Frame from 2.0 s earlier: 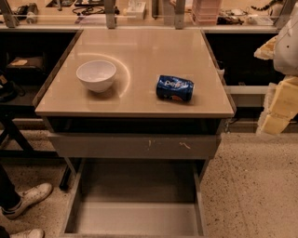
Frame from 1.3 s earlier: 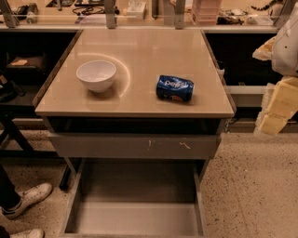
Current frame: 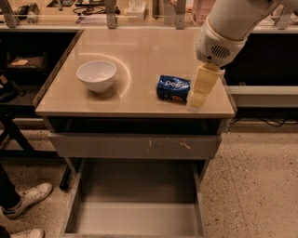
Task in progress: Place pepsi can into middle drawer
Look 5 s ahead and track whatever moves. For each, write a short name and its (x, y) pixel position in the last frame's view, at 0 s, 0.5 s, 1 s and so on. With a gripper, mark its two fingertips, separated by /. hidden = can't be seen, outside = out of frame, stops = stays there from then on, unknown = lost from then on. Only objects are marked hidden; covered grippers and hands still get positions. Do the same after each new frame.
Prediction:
blue pepsi can: (175, 88) (175, 88) (175, 88) (175, 88) (175, 88) (175, 88) (175, 88) (175, 88) (176, 86) (184, 83) (200, 89)
robot gripper with yellow fingers: (192, 109)/(197, 52) (182, 104)/(188, 53) (173, 100)/(180, 55) (169, 100)/(176, 58) (169, 102)/(176, 63) (172, 105)/(180, 68) (174, 108)/(182, 72) (174, 104)/(180, 76) (175, 98)/(179, 80) (184, 97)/(188, 76) (200, 104)/(203, 80)

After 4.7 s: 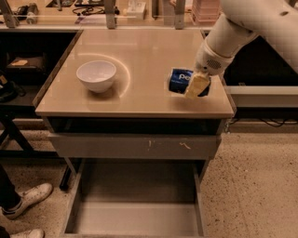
blue pepsi can: (189, 82) (205, 92) (214, 105) (214, 104) (205, 116) (192, 136) (179, 156) (172, 165) (164, 175) (157, 183) (153, 189)
robot gripper with yellow fingers: (189, 97)/(193, 75) (205, 108)/(209, 83) (216, 123)/(218, 94) (216, 122)/(218, 93) (208, 134)/(209, 106) (195, 154)/(195, 125) (183, 173)/(182, 145) (174, 182)/(176, 154) (165, 190)/(168, 165) (157, 198)/(162, 175) (152, 204)/(157, 181)

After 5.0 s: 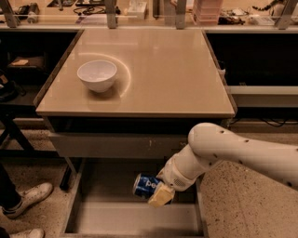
blue pepsi can: (153, 189) (143, 198) (139, 200) (136, 203) (136, 205) (136, 201) (136, 201) (136, 202) stops
robot gripper with yellow fingers: (152, 204)/(157, 181) (141, 211)/(147, 190) (138, 213)/(144, 193) (134, 216)/(141, 196) (132, 217)/(140, 198) (132, 213)/(140, 194) (132, 212)/(140, 194) (132, 212)/(140, 195) (132, 212)/(140, 196) stops

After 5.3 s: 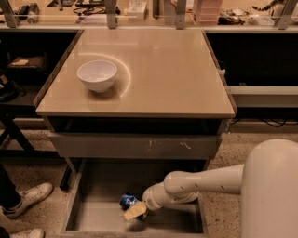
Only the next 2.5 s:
robot gripper with yellow fingers: (124, 219)/(139, 187) (125, 219)/(140, 188) (129, 219)/(143, 189) (132, 221)/(155, 194) (135, 230)/(167, 207) (139, 236)/(175, 218)

